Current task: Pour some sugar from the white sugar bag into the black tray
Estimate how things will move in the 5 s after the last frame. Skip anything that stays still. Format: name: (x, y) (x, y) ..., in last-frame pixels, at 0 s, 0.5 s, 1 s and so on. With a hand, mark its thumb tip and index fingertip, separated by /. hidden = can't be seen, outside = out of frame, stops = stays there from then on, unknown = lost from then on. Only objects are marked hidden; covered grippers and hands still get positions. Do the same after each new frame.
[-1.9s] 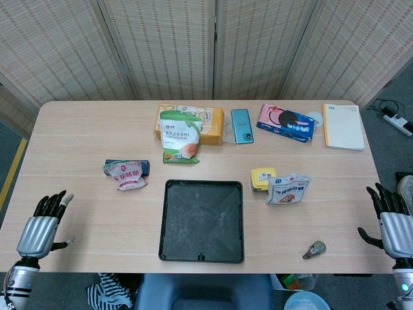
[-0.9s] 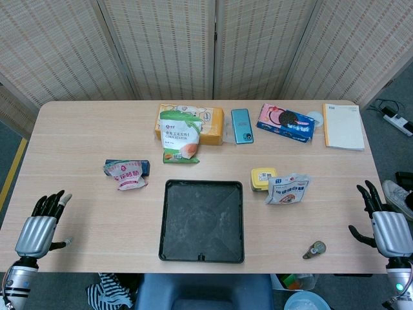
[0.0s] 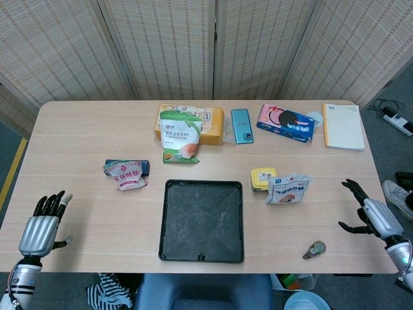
white sugar bag: (288, 189) (288, 189) (288, 189) (287, 214) (285, 226) (285, 228) (285, 228) (285, 228) (285, 228) (281, 226) (272, 223)
right robot hand: (339, 222)/(342, 183) (322, 215)/(319, 180) (307, 212)/(308, 182) (309, 226)/(292, 193) (310, 249)/(289, 213) (318, 247)/(296, 210) (326, 237)/(301, 204) (323, 235)/(294, 209) (318, 238)/(290, 213) (303, 237)/(278, 211) (288, 238)/(263, 211)

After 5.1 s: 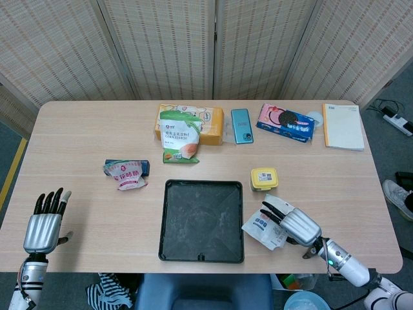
white sugar bag: (270, 222) (265, 218) (265, 218) (265, 218) (265, 218) (265, 217) (267, 216) (269, 212) (260, 205) (238, 198) (234, 201)
left robot hand: (72, 232)/(70, 191) (71, 232)/(69, 191) (74, 233)/(73, 192) (71, 232)/(70, 191) (70, 231)/(68, 191) (69, 232)/(67, 191) (69, 232)/(67, 191) (70, 232)/(68, 191) (69, 232)/(67, 190) (66, 231)/(63, 189) (66, 231)/(62, 189)
right robot hand: (285, 238)/(260, 211) (280, 234)/(256, 207) (297, 236)/(273, 207) (289, 230)/(267, 201) (284, 227)/(263, 199) (282, 226)/(263, 202) (282, 223)/(266, 201) (284, 220)/(268, 198) (276, 212)/(260, 190) (248, 206)/(235, 189) (243, 213)/(230, 196)

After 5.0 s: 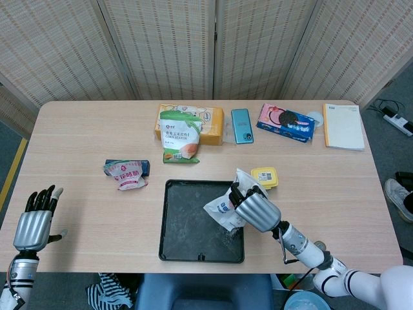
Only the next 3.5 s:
white sugar bag: (234, 201) (240, 197) (254, 195) (269, 205) (291, 215) (303, 214) stops
right robot hand: (243, 213)/(230, 196) (249, 207)/(237, 189) (263, 206)/(256, 181) (276, 217)/(271, 191) (299, 228)/(294, 202) (312, 225)/(306, 201) (312, 226)/(304, 201) (314, 224)/(301, 189)

